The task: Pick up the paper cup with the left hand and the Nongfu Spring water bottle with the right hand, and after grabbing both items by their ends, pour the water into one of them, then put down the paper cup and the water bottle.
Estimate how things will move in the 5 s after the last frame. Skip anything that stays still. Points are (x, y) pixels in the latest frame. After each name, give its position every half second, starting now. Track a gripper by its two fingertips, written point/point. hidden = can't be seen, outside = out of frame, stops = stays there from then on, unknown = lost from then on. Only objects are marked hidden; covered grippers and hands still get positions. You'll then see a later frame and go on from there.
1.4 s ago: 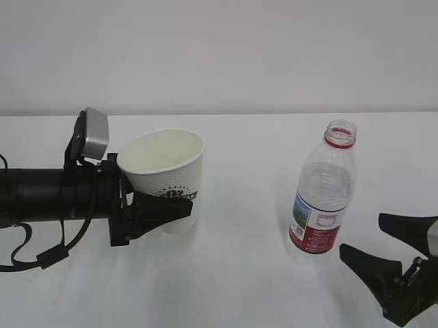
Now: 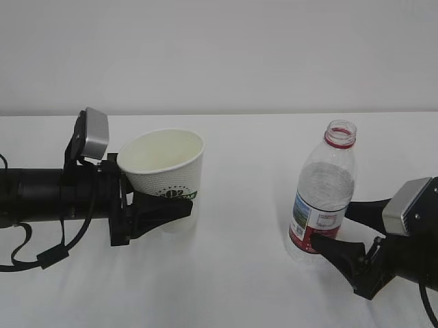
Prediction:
white paper cup: (166, 178) (166, 178) (166, 178) (166, 178) (166, 178) (171, 179) (193, 188) (197, 184) (201, 185) (240, 210) (257, 200)
clear water bottle with red label: (322, 194) (323, 191) (325, 187) (325, 185) (325, 185) (326, 183) (330, 183) (365, 172) (408, 175) (425, 184) (430, 192)
robot's left gripper: (180, 178)/(189, 203) (180, 178)/(189, 203) (180, 178)/(189, 203) (180, 178)/(189, 203) (180, 178)/(189, 203) (179, 180)/(189, 204) (205, 193)/(218, 218) (204, 185)/(219, 208) (210, 187)/(225, 211) (248, 211)/(266, 238) (264, 198)/(283, 227)
robot's right gripper: (315, 239)/(340, 211) (306, 230)/(329, 201) (299, 223)/(320, 197) (298, 216)/(317, 193) (299, 215)/(316, 194) (300, 214)/(316, 195) (302, 211)/(319, 193) (332, 193)/(356, 179) (373, 193)/(403, 182) (401, 187)/(435, 177) (417, 189)/outside

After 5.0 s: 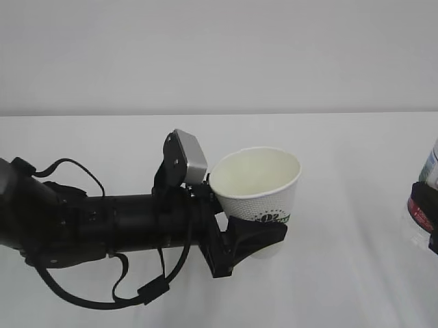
white paper cup: (257, 200) (277, 215) (296, 230) (315, 244) (322, 246) (327, 248) (332, 251) (331, 250) (330, 250) (340, 238) (341, 242)
clear water bottle with red label: (430, 192) (431, 197) (433, 202) (434, 208) (434, 197) (435, 184) (435, 172) (434, 161) (432, 157) stops
robot's left gripper: (264, 198)/(283, 227) (287, 231)/(306, 266) (295, 237)/(314, 273) (313, 244)/(332, 284) (330, 253)/(350, 297) (329, 256)/(350, 299) (328, 252)/(350, 293) (327, 250)/(349, 291) (327, 253)/(350, 292) (338, 241)/(361, 280) (338, 244)/(360, 284)
robot's right gripper: (417, 189)/outside (422, 192)/outside (435, 189)/outside (432, 190)/outside (430, 196)/outside (431, 197)/outside (431, 199)/outside stops

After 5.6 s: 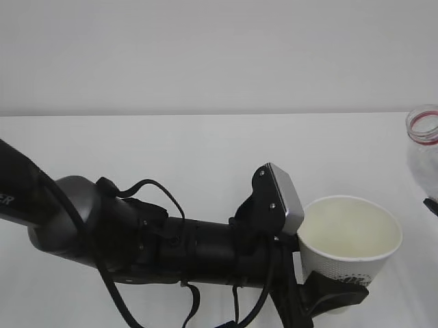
white paper cup: (346, 249) (354, 259) (354, 258) (353, 254) stops
clear water bottle with red label: (428, 157) (423, 170) (419, 175) (416, 172) (415, 169) stops
robot's left gripper: (343, 251)/(364, 292) (351, 259)/(372, 304) (350, 259)/(372, 303) (349, 255)/(372, 298) stops
robot's right gripper: (432, 200)/outside (434, 202)/outside (436, 201)/outside (436, 191)/outside outside outside outside outside outside stops

